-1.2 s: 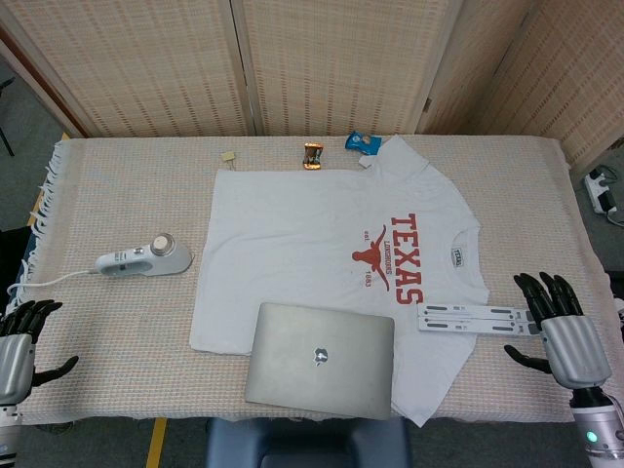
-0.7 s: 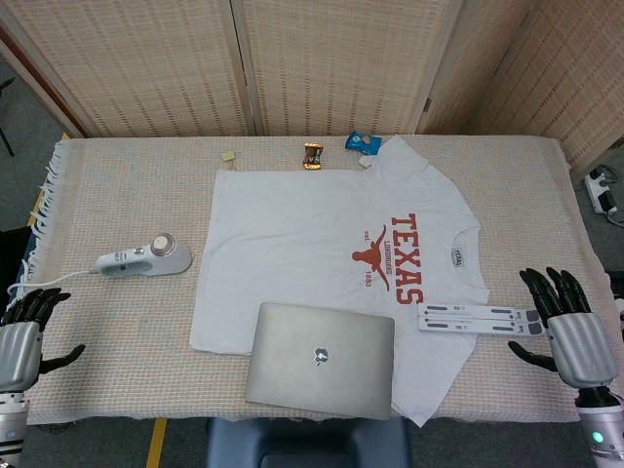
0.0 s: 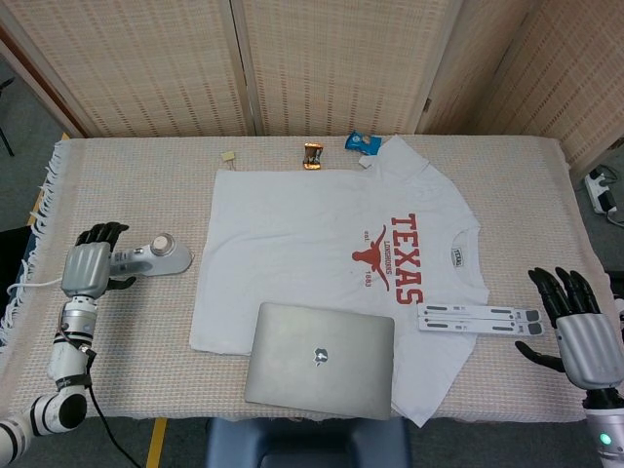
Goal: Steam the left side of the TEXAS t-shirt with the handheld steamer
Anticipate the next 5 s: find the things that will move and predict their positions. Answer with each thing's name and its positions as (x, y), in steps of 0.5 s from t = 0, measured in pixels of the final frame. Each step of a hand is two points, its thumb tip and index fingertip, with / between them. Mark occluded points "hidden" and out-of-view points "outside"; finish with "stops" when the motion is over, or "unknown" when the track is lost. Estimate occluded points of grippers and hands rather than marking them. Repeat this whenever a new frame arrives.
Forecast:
white handheld steamer: (150, 258) (150, 258) (152, 256) (171, 252) (210, 250) (252, 259) (230, 258) (195, 245) (221, 248) (237, 251) (217, 253)
left robot hand: (136, 279)/(128, 227) (132, 267)/(130, 235) (128, 261)/(129, 245) (148, 260)/(149, 242) (185, 255)/(187, 234) (234, 261)/(240, 242) (212, 262)/(216, 242) (176, 253)/(176, 232) (202, 254)/(203, 234) (220, 256)/(222, 236) (199, 260)/(201, 239)
right robot hand: (515, 342)/(528, 271) (511, 340)/(523, 269) (493, 336)/(497, 273) (450, 326)/(438, 284) (394, 314)/(367, 292) stops

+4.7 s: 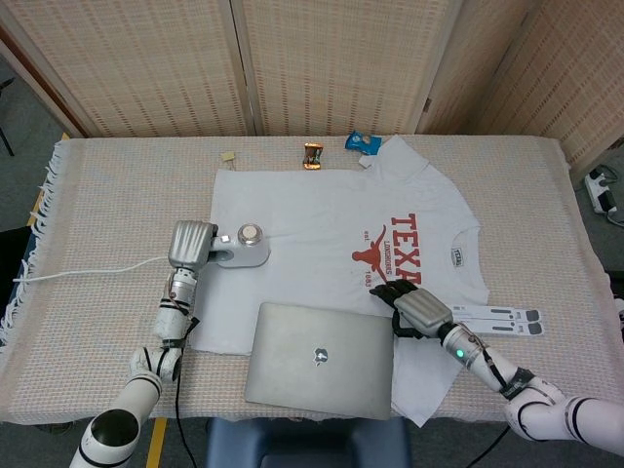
white handheld steamer: (230, 250) (214, 257) (221, 275) (231, 261) (234, 252) (227, 265) (213, 280) (204, 298) (194, 312) (167, 303) (154, 282)
left robot hand: (214, 255)/(215, 235) (195, 264)/(198, 243) (201, 279)/(208, 259) (212, 265)/(217, 244) (216, 257)/(220, 236) (208, 270)/(214, 250) (193, 285)/(201, 265) (182, 303)/(192, 283) (170, 316)/(180, 296) (141, 310)/(149, 289) (137, 291)/(135, 269)
right robot hand: (396, 312)/(370, 291) (393, 314)/(367, 293) (393, 315)/(367, 293) (396, 313)/(370, 291) (397, 312)/(371, 290) (394, 314)/(368, 293) (394, 316)/(367, 294) (394, 316)/(367, 294) (398, 313)/(370, 289) (410, 304)/(380, 277) (441, 303)/(410, 270)

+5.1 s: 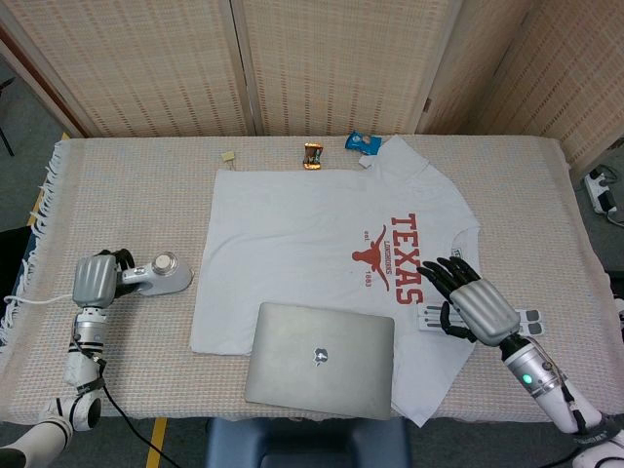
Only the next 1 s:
left robot hand: (137, 287)/(133, 265) (133, 294)/(116, 235) (81, 324)/(61, 271)
right robot hand: (447, 302)/(416, 268) (448, 314)/(440, 265) (492, 339)/(494, 269)

